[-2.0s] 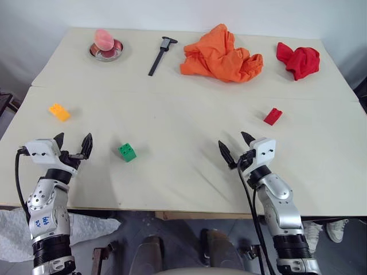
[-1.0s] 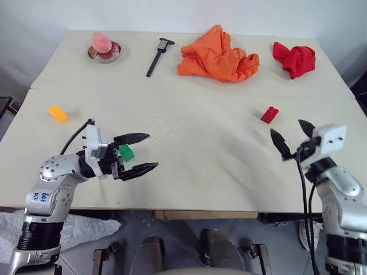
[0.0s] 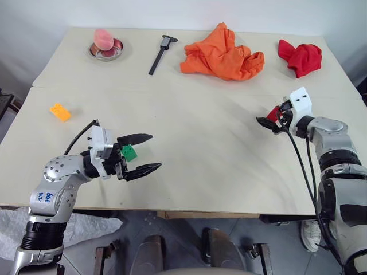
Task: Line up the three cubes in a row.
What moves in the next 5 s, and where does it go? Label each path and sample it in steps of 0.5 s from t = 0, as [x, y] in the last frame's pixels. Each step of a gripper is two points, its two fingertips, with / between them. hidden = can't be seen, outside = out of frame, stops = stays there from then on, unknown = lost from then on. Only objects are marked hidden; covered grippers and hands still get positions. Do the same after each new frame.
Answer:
red cube: [274, 114] [256, 122] [219, 137] [217, 142] [219, 143] [221, 143] [223, 143] [225, 143] [228, 144] [229, 144] [226, 143]
green cube: [128, 152] [127, 152] [126, 152] [128, 152] [127, 152] [128, 151] [131, 147] [134, 144] [163, 142] [186, 142] [186, 141]
yellow cube: [60, 112] [58, 113] [58, 113] [60, 113] [58, 113] [61, 113] [64, 111] [68, 109] [72, 108] [73, 107] [68, 109]
left gripper: [153, 136]/[162, 164] [151, 138]/[159, 166] [148, 145]/[154, 174] [145, 148]/[151, 177] [134, 141]/[143, 169] [115, 140]/[129, 161] [123, 139]/[133, 154] [130, 139]/[138, 148] [160, 136]/[166, 147] [186, 135]/[188, 147] [177, 129]/[179, 145]
right gripper: [256, 119]/[281, 105] [243, 130]/[260, 116] [214, 144]/[218, 131] [213, 150]/[214, 136] [218, 150]/[217, 127] [230, 154]/[231, 127] [233, 168]/[234, 140] [236, 181]/[237, 152] [239, 182]/[243, 154] [241, 180]/[249, 152] [236, 177]/[245, 150]

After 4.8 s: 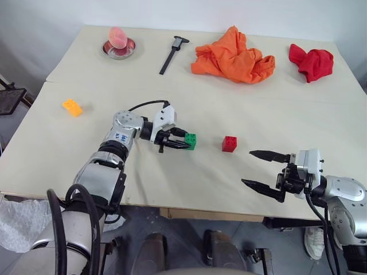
red cube: [229, 144] [222, 142] [223, 143] stops
green cube: [190, 142] [181, 141] stops
yellow cube: [72, 107] [62, 112] [64, 111] [64, 111] [65, 110] [65, 108] [88, 107] [136, 122] [153, 141] [147, 141] [143, 141]
left gripper: [189, 135]/[191, 146] [159, 120]/[161, 144] [82, 131]/[100, 140] [15, 129]/[45, 124] [41, 116]/[65, 112] [57, 109]/[74, 106] [82, 107]/[92, 110] [130, 117]/[136, 128] [149, 135]/[151, 146] [143, 134]/[145, 147] [128, 132]/[131, 151]
right gripper: [241, 180]/[249, 152] [230, 172]/[239, 147] [216, 170]/[223, 142] [204, 168]/[209, 137] [202, 168]/[207, 138] [201, 168]/[206, 139] [209, 169]/[216, 141] [223, 173]/[232, 145] [231, 177]/[240, 148] [234, 179]/[244, 150] [234, 177]/[243, 149]

